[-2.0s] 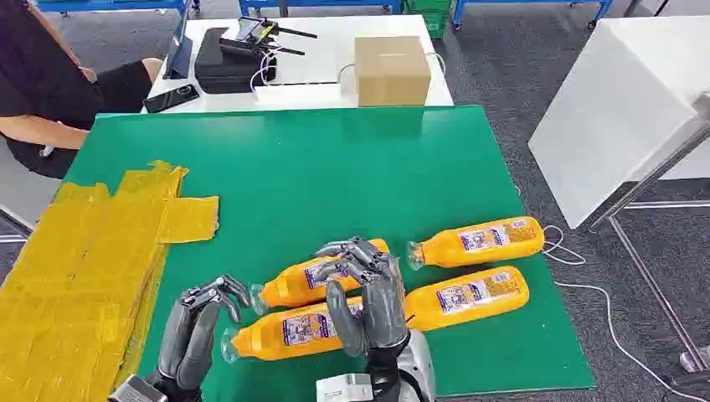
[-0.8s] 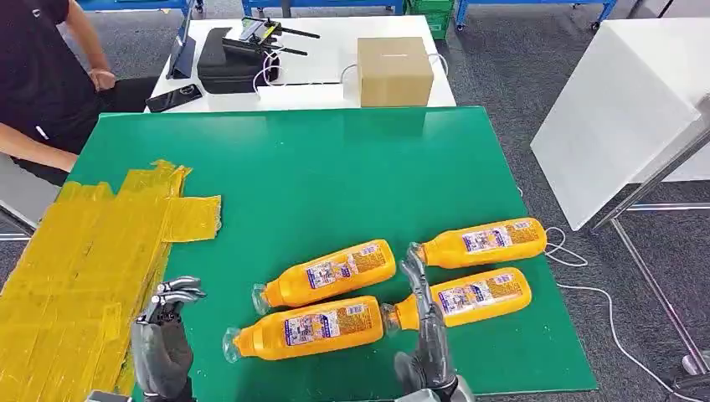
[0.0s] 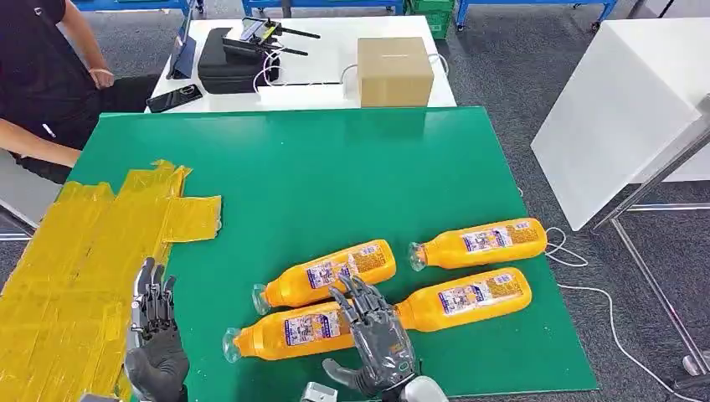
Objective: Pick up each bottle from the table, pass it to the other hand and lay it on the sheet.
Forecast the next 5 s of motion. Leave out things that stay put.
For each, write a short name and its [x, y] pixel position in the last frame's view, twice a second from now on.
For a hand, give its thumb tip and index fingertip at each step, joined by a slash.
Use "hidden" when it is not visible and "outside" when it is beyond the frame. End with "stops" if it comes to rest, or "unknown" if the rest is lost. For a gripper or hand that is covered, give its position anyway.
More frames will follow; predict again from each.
orange juice bottle: [307, 330] [307, 330] [307, 326] [306, 323] [305, 321] [304, 318] [294, 331] [274, 316] [276, 313] [266, 304] [255, 306]
left robot hand: [134, 358]/[149, 260] [126, 355]/[143, 260] [124, 354]/[141, 259] [122, 352]/[139, 259] [123, 348]/[140, 257] [123, 345]/[141, 255] [117, 348]/[144, 259] [138, 349]/[118, 281] [172, 345]/[129, 280] [214, 351]/[162, 281] [204, 363]/[160, 274]
right robot hand: [326, 363]/[332, 289] [346, 384]/[336, 314] [347, 379]/[335, 311] [348, 374]/[334, 308] [344, 356]/[328, 299] [342, 344]/[324, 293] [335, 355]/[322, 303] [326, 356]/[337, 284] [326, 355]/[340, 282] [315, 348]/[327, 278] [306, 346]/[312, 280]

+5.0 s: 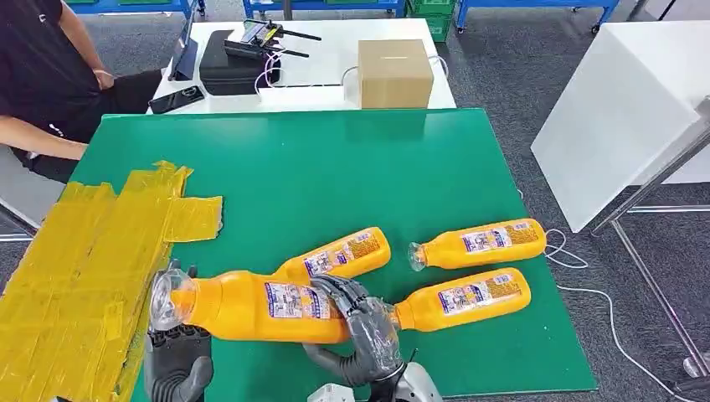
orange juice bottle: [255, 306] [213, 338] [209, 339] [208, 340] [175, 334] [125, 327] [128, 329] [130, 331] [131, 333] [134, 329] [139, 321]
left robot hand: [204, 363]/[160, 274] [201, 363]/[153, 273] [213, 366]/[169, 299] [220, 365]/[178, 311] [201, 348]/[146, 307] [169, 326]/[104, 300] [171, 337]/[133, 293] [174, 349]/[161, 287] [190, 350]/[172, 286] [191, 342]/[165, 281] [175, 331]/[154, 273]
right robot hand: [306, 346]/[312, 280] [278, 365]/[265, 300] [271, 364]/[259, 300] [266, 364]/[255, 298] [273, 363]/[274, 286] [286, 358]/[303, 273] [290, 352]/[303, 271] [293, 346]/[303, 269] [298, 332]/[306, 261] [306, 321]/[311, 255] [317, 318]/[317, 252]

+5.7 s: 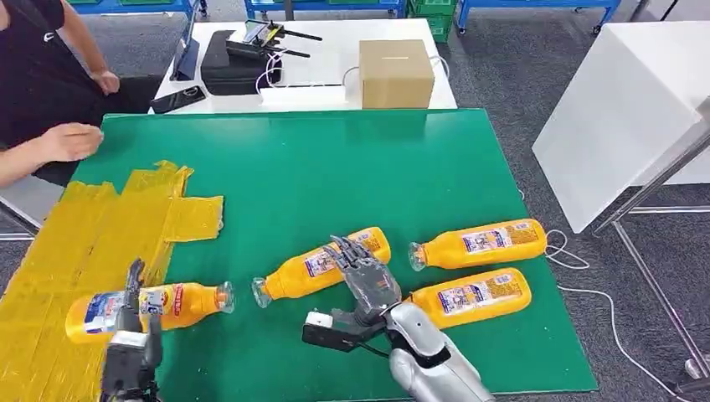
orange juice bottle: [145, 310] [136, 300] [126, 291] [96, 217] [128, 130] [145, 110] [155, 107] stops
orange juice bottle: [324, 264] [324, 264] [324, 264] [324, 264] [323, 263] [326, 262] [331, 260] [330, 262] [311, 273] [305, 271] [307, 262]
left robot hand: [154, 315]/[139, 261] [125, 330]/[124, 256] [97, 344]/[108, 252] [89, 345]/[104, 249] [78, 349]/[106, 250] [80, 345]/[112, 247] [85, 340]/[120, 244] [84, 336]/[120, 242] [91, 336]/[128, 243] [87, 341]/[108, 257] [71, 346]/[49, 278]
right robot hand: [333, 313]/[325, 249] [345, 307]/[338, 243] [358, 300]/[351, 238] [361, 299]/[354, 237] [363, 293]/[353, 235] [363, 284]/[357, 228] [364, 275]/[362, 221] [362, 278]/[357, 227] [350, 286]/[341, 241] [347, 290]/[341, 242] [350, 290]/[349, 238]
human hand on the left: [95, 129]/[102, 137] [98, 185]/[94, 205] [101, 242]/[87, 273] [76, 211]/[76, 248] [124, 147]/[144, 175] [148, 113]/[170, 130] [162, 87]/[181, 93] [164, 83]/[183, 91] [165, 88]/[179, 105] [171, 88]/[183, 106] [169, 92]/[185, 104]

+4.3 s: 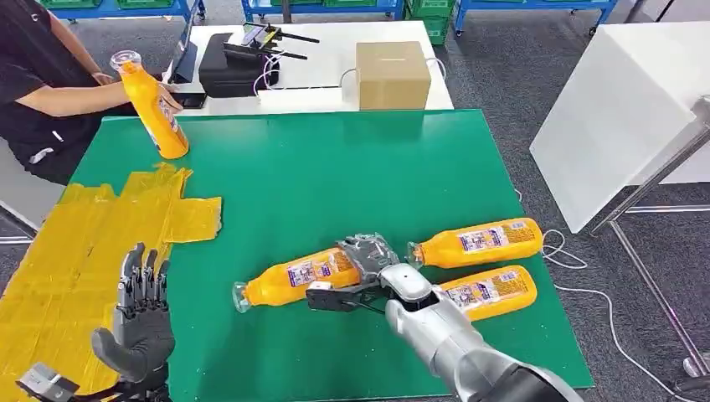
orange juice bottle: [306, 275] [304, 264] [312, 259] [301, 244] [241, 267] [217, 280] [205, 302] [189, 332] [183, 339] stops
left robot hand: [100, 336]/[139, 245] [67, 349]/[61, 274] [78, 343]/[32, 284] [153, 340]/[90, 283] [195, 352]/[137, 299] [208, 355]/[152, 300] [211, 352]/[156, 290] [207, 348]/[156, 278] [204, 352]/[153, 287] [202, 352]/[155, 314] [201, 350]/[154, 313]
right robot hand: [347, 289]/[338, 243] [346, 291]/[344, 240] [355, 289]/[356, 235] [357, 289]/[351, 222] [304, 299]/[302, 231] [285, 307]/[280, 240] [275, 323]/[262, 261] [265, 346]/[244, 286] [259, 352]/[237, 293] stops
human hand on the left: [172, 87]/[183, 108] [169, 91]/[184, 103] [170, 92]/[186, 104] [181, 83]/[191, 94] [172, 71]/[181, 88] [176, 76]/[185, 91] [178, 77]/[186, 93] [174, 72]/[184, 90] stops

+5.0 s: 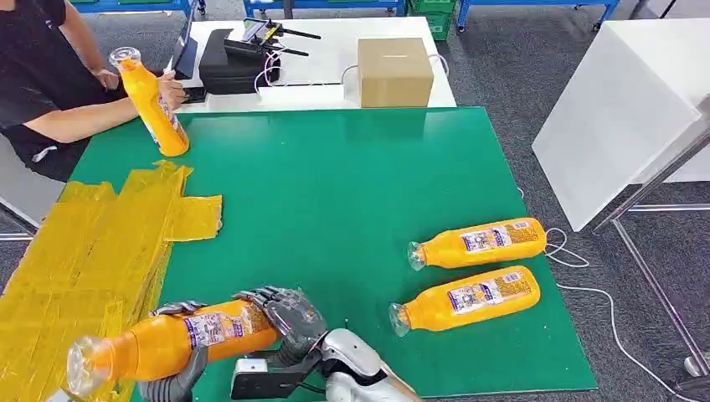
orange juice bottle: [179, 340] [125, 330] [124, 330] [122, 331] [121, 331] [130, 271] [130, 273] [130, 272] [130, 276] [103, 245] [70, 206]
left robot hand: [201, 350]/[154, 313] [165, 327]/[93, 306] [166, 333]/[109, 300] [168, 340]/[124, 294] [169, 346]/[140, 288] [171, 320]/[129, 261] [110, 319]/[40, 279] [99, 334]/[33, 289] [104, 338]/[46, 282] [109, 336]/[54, 274] [114, 333]/[62, 266]
right robot hand: [254, 354]/[232, 295] [278, 375]/[267, 259] [305, 371]/[294, 262] [332, 366]/[320, 265] [359, 361]/[346, 268] [375, 382]/[375, 293] [404, 390]/[401, 310] [453, 385]/[457, 312] [526, 371]/[530, 294] [535, 349]/[542, 277] [528, 325]/[538, 259]
human hand on the left: [173, 73]/[184, 91] [171, 71]/[183, 90] [172, 71]/[184, 89] [172, 70]/[185, 88] [173, 70]/[185, 88] [181, 89]/[195, 101] [177, 86]/[192, 91] [175, 83]/[190, 89] [106, 176]/[99, 188] [70, 181]/[66, 197] [43, 163]/[47, 183]

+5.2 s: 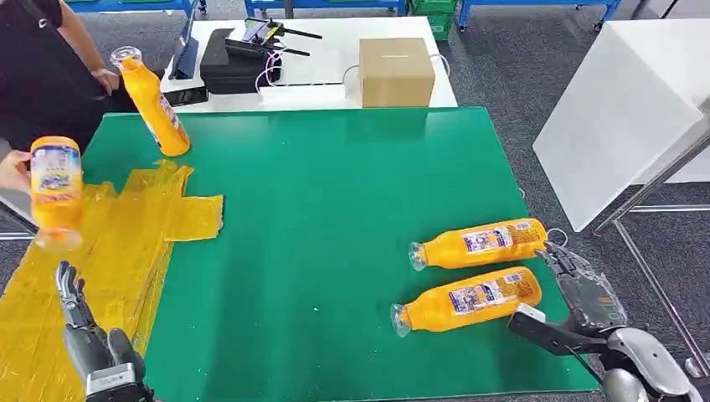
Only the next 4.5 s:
orange juice bottle: [155, 107] [155, 107] [155, 107] [155, 107] [159, 101] [164, 94] [169, 94] stops
orange juice bottle: [57, 190] [80, 157] [103, 124] [126, 91] [126, 93] [128, 91] [136, 92] stops
orange juice bottle: [469, 299] [472, 302] [475, 305] [478, 308] [481, 310] [485, 313] [488, 315] [433, 312] [396, 284] [359, 251]
left robot hand: [117, 332]/[64, 263] [115, 332]/[64, 263] [113, 332]/[64, 263] [111, 332]/[64, 263] [112, 331]/[70, 262] [112, 329]/[76, 259] [108, 327]/[75, 255] [103, 337]/[123, 254] [134, 348]/[146, 269] [191, 347]/[186, 273]
right robot hand: [526, 315]/[537, 252] [523, 320]/[525, 262] [520, 325]/[513, 271] [517, 330]/[501, 281] [522, 337]/[503, 283] [528, 347]/[506, 288] [529, 345]/[513, 295] [473, 345]/[462, 287] [433, 325]/[432, 262] [392, 297]/[394, 238]
human hand on the left: [32, 157]/[39, 178] [58, 138]/[71, 161] [83, 120]/[102, 144] [109, 101]/[134, 128] [121, 119]/[161, 135] [135, 118]/[171, 127] [158, 122]/[173, 138] [100, 85]/[112, 98] [120, 90]/[134, 98] [139, 96]/[154, 101]

